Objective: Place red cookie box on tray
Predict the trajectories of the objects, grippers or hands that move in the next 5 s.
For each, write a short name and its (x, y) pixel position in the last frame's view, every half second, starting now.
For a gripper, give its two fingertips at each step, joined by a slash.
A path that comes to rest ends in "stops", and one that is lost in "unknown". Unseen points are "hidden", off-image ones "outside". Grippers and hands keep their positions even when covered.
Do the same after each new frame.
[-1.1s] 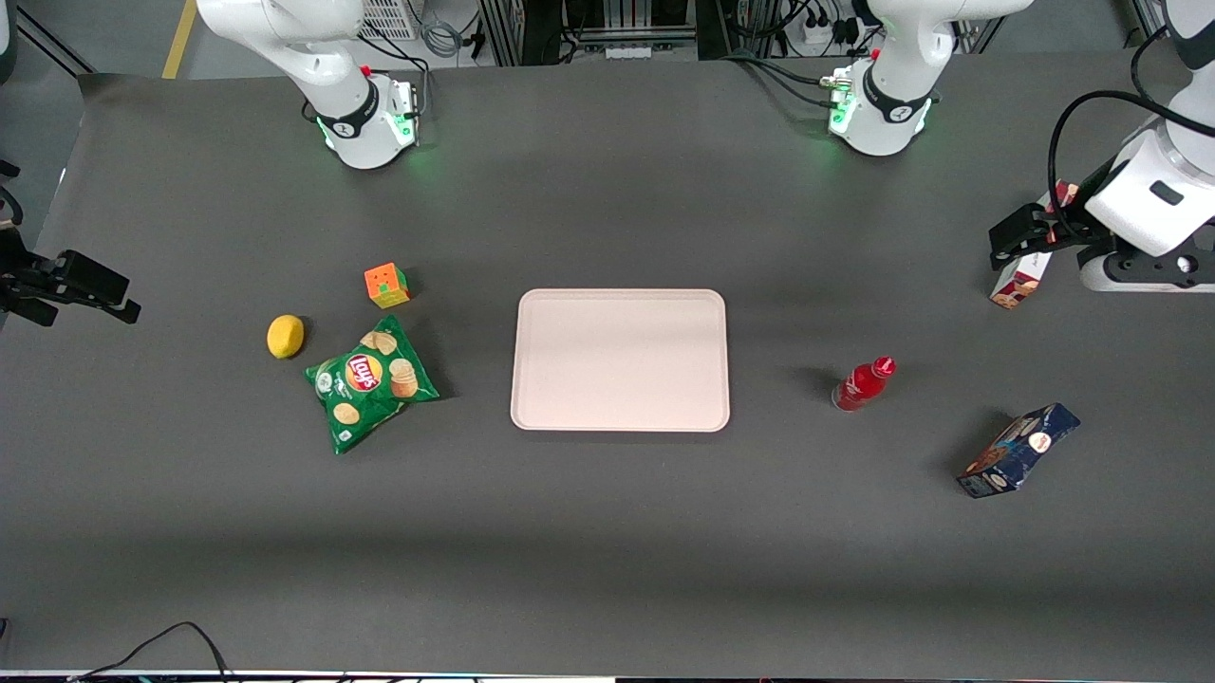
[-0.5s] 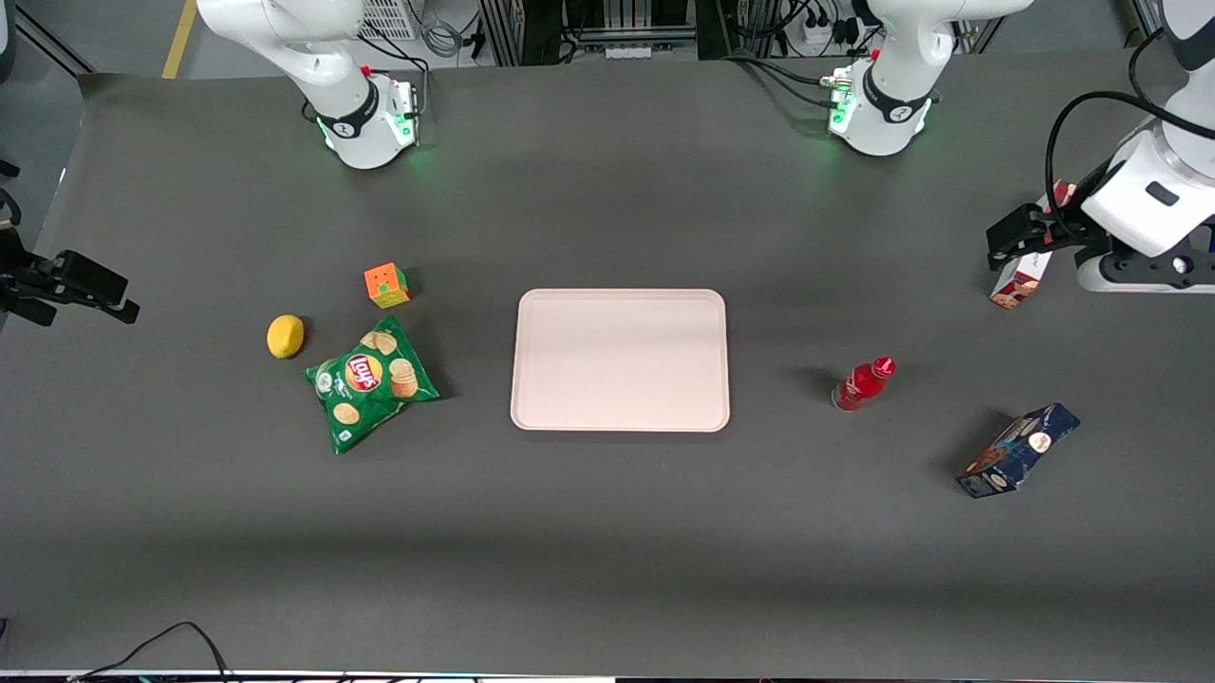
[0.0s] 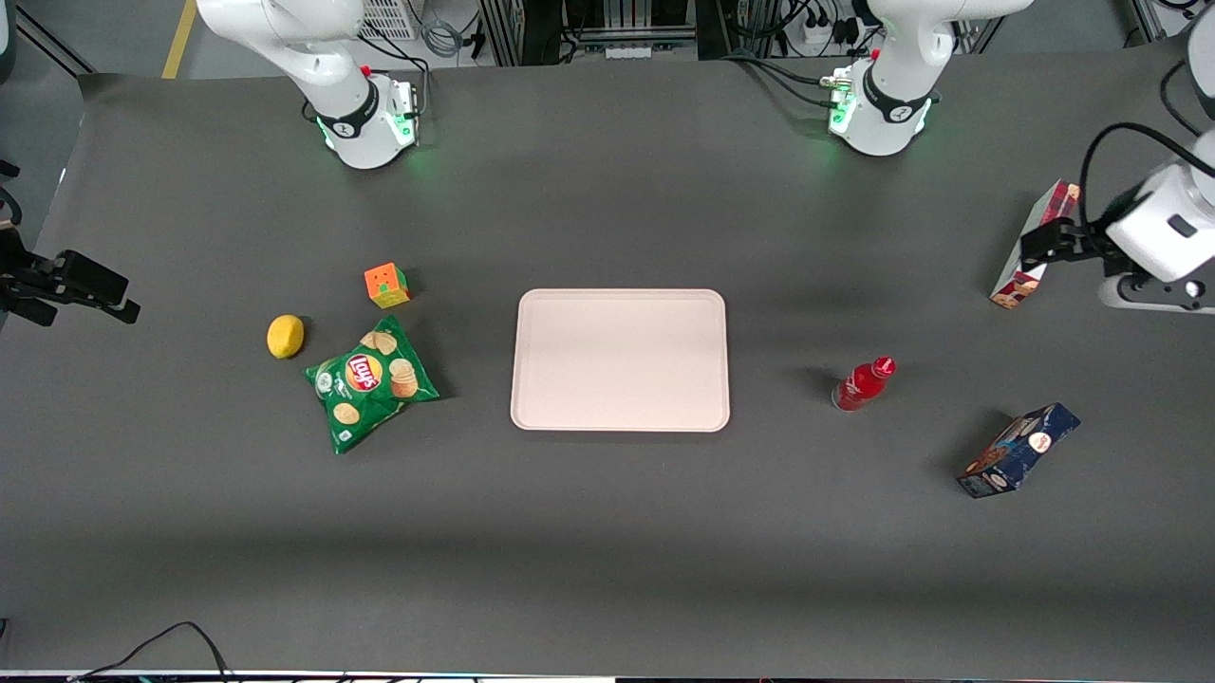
red cookie box: (1035, 245) (1035, 245) (1035, 245) (1035, 245) (1035, 245) (1035, 245) (1035, 245) (1039, 259) (1043, 276) (969, 301) (824, 334)
gripper: (1027, 265)/(1104, 269) (1074, 266)/(1141, 286) (1034, 255)/(1088, 278) (1033, 233)/(1083, 255) (1013, 226)/(1059, 248) (1017, 234)/(1047, 248) (1028, 240)/(1042, 246) (1057, 251)/(1073, 257) (1056, 274)/(1076, 280) (962, 291)/(985, 292) (807, 341)/(827, 341)

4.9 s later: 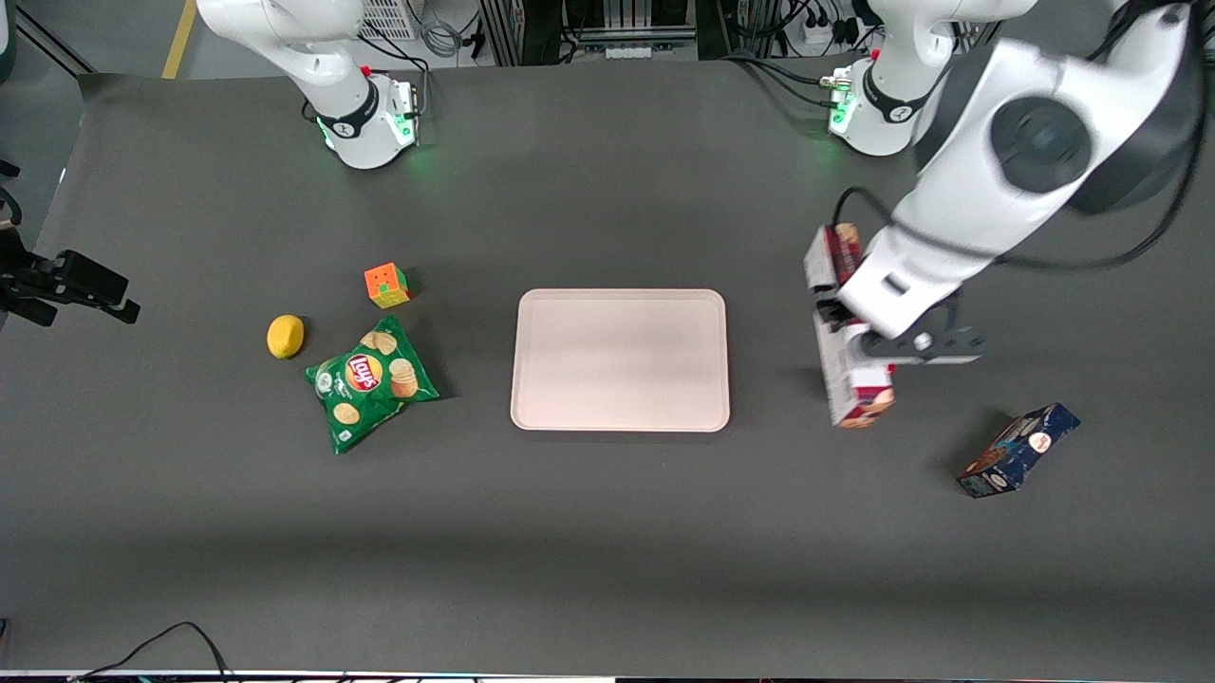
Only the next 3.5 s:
red cookie box: (849, 326) (756, 353) (704, 370) (700, 360) stops
gripper: (835, 326)/(856, 326) (741, 362)/(759, 361) (695, 372)/(711, 371) (689, 362)/(704, 360) (687, 360)/(703, 359) (671, 361)/(721, 357) (707, 370)/(764, 368) (855, 362)/(925, 359)

